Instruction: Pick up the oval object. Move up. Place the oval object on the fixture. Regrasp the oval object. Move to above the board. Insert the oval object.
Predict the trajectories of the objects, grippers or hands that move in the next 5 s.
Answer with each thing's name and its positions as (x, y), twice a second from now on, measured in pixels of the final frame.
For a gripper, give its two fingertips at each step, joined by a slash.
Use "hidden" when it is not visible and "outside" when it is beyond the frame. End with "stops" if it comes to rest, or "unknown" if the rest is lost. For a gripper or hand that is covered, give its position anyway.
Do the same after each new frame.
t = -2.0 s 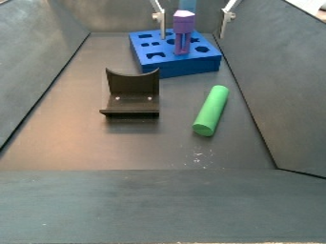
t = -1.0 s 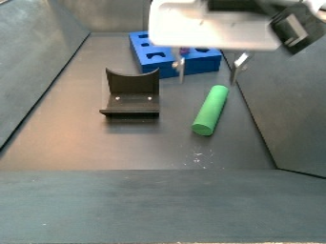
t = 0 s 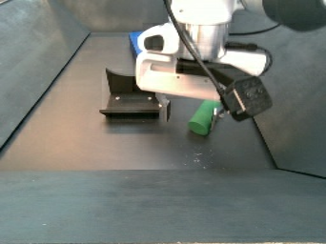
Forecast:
green oval peg: (208, 110) (208, 110) (208, 110) (208, 109) (208, 106) (209, 99) (211, 84) (214, 65) (219, 41) (194, 48) (170, 52)
gripper: (169, 120)/(209, 127) (176, 124)/(214, 132) (196, 118)/(212, 122) (195, 118)/(211, 122) (194, 118)/(211, 122) (195, 110)/(212, 114) (196, 95)/(215, 99) (198, 75)/(219, 79) (204, 47)/(226, 52) (183, 57)/(203, 59) (160, 61)/(179, 63)

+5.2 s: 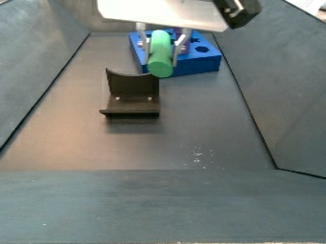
green oval peg: (160, 53) (148, 40) (135, 27) (131, 32) (132, 50) (132, 68) (132, 76) stops
gripper: (151, 62)/(171, 64) (131, 37)/(152, 39) (121, 33)/(143, 33) (120, 32)/(141, 31) (123, 63)/(142, 63) (123, 87)/(140, 87) (116, 96)/(146, 95) (108, 78)/(147, 77) (104, 54)/(147, 53) (126, 56)/(169, 54) (150, 55)/(192, 55)

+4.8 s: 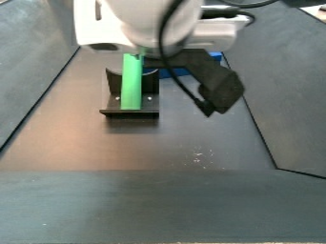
blue board with shaped holes: (174, 52) (174, 52) (174, 52) (174, 52) (175, 52) (178, 56) (179, 60) (178, 62) stops
purple three-pronged peg: hidden hidden hidden (183, 32) (183, 32) (193, 35) (201, 38) (201, 39) stops
gripper: (141, 55)/(184, 54) (163, 58)/(202, 61) (168, 51)/(200, 57) (170, 53)/(197, 59) (171, 53)/(192, 55) (175, 55)/(188, 51) (179, 60)/(182, 47) (182, 63)/(183, 48) (182, 63)/(185, 48) (171, 62)/(173, 47) (158, 62)/(158, 47)

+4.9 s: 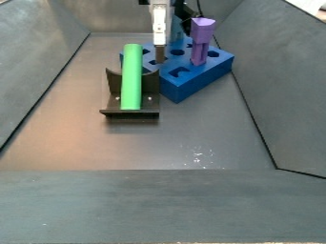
green oval peg: (132, 77) (132, 77) (132, 77) (121, 65) (98, 36) (81, 15) (77, 11) stops
gripper: (161, 62)/(161, 47) (150, 62)/(148, 48) (141, 62)/(136, 48) (132, 57)/(130, 49) (106, 20)/(99, 7) outside outside stops

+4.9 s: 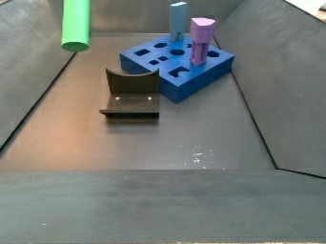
green oval peg: (76, 11) (76, 11) (76, 11) (77, 11) (153, 1) hidden hidden hidden hidden hidden hidden

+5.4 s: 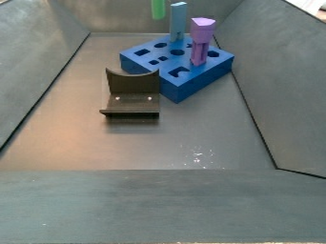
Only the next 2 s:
green oval peg: (158, 2) (154, 11) (157, 19) (160, 22) (157, 24)
gripper: outside outside outside outside (152, 3)/(163, 5)

